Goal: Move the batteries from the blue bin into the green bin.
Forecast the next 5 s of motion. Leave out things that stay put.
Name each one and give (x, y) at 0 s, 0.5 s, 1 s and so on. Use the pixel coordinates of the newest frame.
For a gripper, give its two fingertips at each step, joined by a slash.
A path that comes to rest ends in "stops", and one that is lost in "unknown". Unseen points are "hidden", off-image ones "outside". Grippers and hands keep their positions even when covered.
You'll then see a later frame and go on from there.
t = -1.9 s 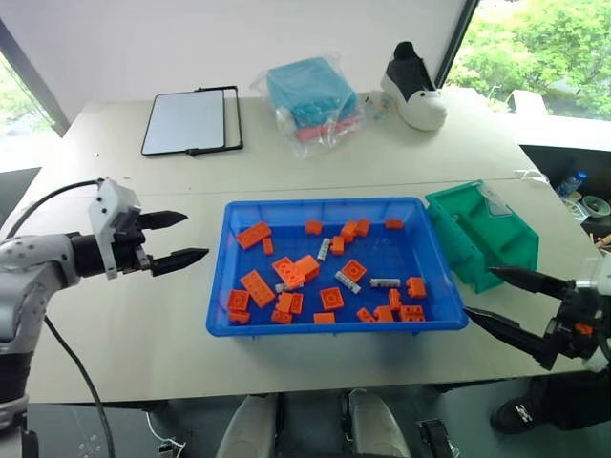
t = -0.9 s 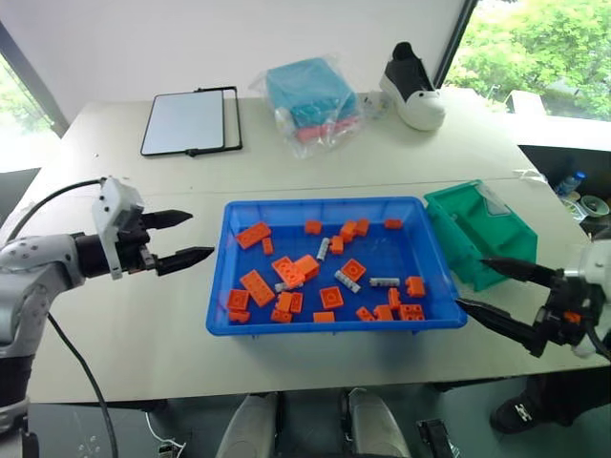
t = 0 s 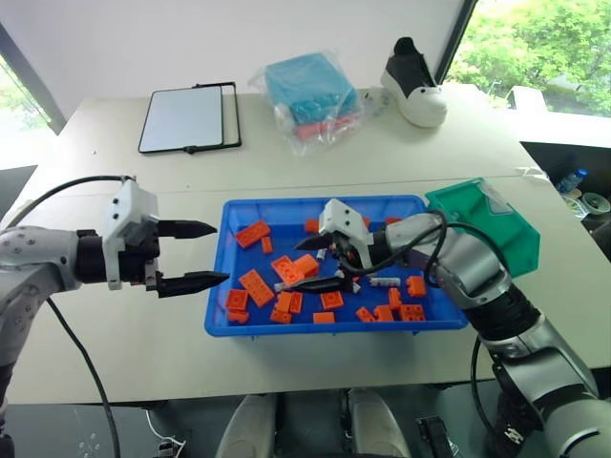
grey battery: (287, 285) (281, 283) (281, 283) (281, 283) (281, 283) (281, 283) (281, 283) (277, 273) (276, 274) (275, 277) (309, 233)
long orange brick: (287, 272) (280, 271) (280, 271) (274, 262) (270, 248) (272, 251) stops
left gripper: (218, 230)/(230, 276) (214, 228)/(228, 276) (211, 215)/(226, 261) (219, 222)/(232, 271) (221, 223)/(233, 272) (225, 230)/(235, 280) (227, 240)/(236, 291) (226, 240)/(234, 293) (226, 234)/(234, 286) (225, 232)/(233, 284) (230, 233)/(237, 285)
right gripper: (294, 247)/(283, 289) (277, 248)/(278, 291) (281, 245)/(278, 289) (284, 258)/(285, 272) (278, 244)/(282, 260) (282, 252)/(283, 277) (289, 262)/(283, 286) (290, 267)/(285, 286) (280, 261)/(282, 283) (280, 268)/(282, 281) (318, 230)/(317, 241)

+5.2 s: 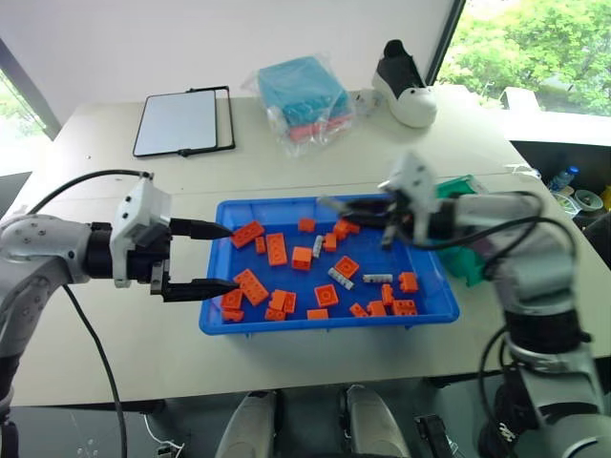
grey battery: (332, 203) (475, 201) (476, 247) hidden hidden hidden hidden (479, 248) stops
grey battery: (317, 246) (314, 246) (314, 246) (314, 246) (316, 246) (316, 244) (344, 223) (462, 197) hidden (452, 218) (452, 218)
left gripper: (234, 234)/(241, 285) (235, 235)/(248, 278) (223, 229)/(243, 271) (235, 215)/(255, 257) (232, 229)/(251, 273) (230, 231)/(249, 276) (229, 230)/(247, 275) (237, 230)/(253, 274) (242, 228)/(259, 272) stops
right gripper: (342, 202)/(340, 215) (479, 202)/(469, 213) (401, 167)/(376, 190) (341, 215)/(329, 250) (321, 228)/(314, 263) (320, 234)/(314, 259) (347, 212)/(339, 235) (453, 190)/(436, 204) (423, 186)/(390, 216) (364, 257)/(340, 288) (348, 275)/(338, 291)

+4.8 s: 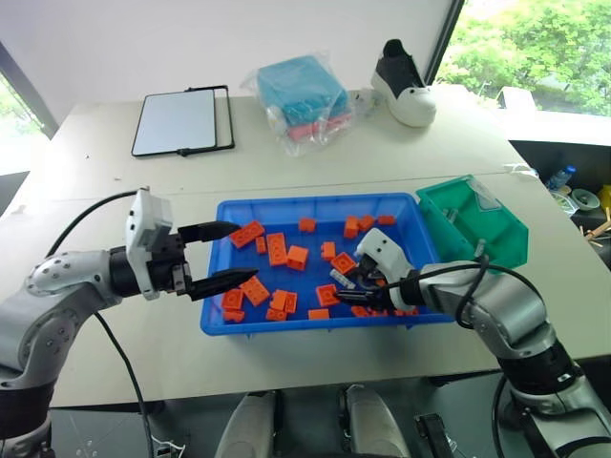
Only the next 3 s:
grey battery: (342, 280) (359, 265) (442, 189) hidden (464, 219) stops
grey battery: hidden hidden (389, 281) (386, 279) (386, 279) (388, 273) (460, 179)
square orange brick: (327, 296) (338, 310) (344, 312) stops
left gripper: (242, 227)/(260, 270) (242, 225)/(260, 268) (246, 222)/(264, 265) (252, 216)/(267, 259) (254, 218)/(269, 260) (247, 216)/(265, 259) (248, 216)/(266, 258)
right gripper: (347, 273)/(334, 295) (365, 263)/(359, 271) (449, 188)/(438, 196) (452, 180)/(427, 206) (380, 246)/(373, 278) (374, 265)/(373, 276) (453, 177)/(445, 184)

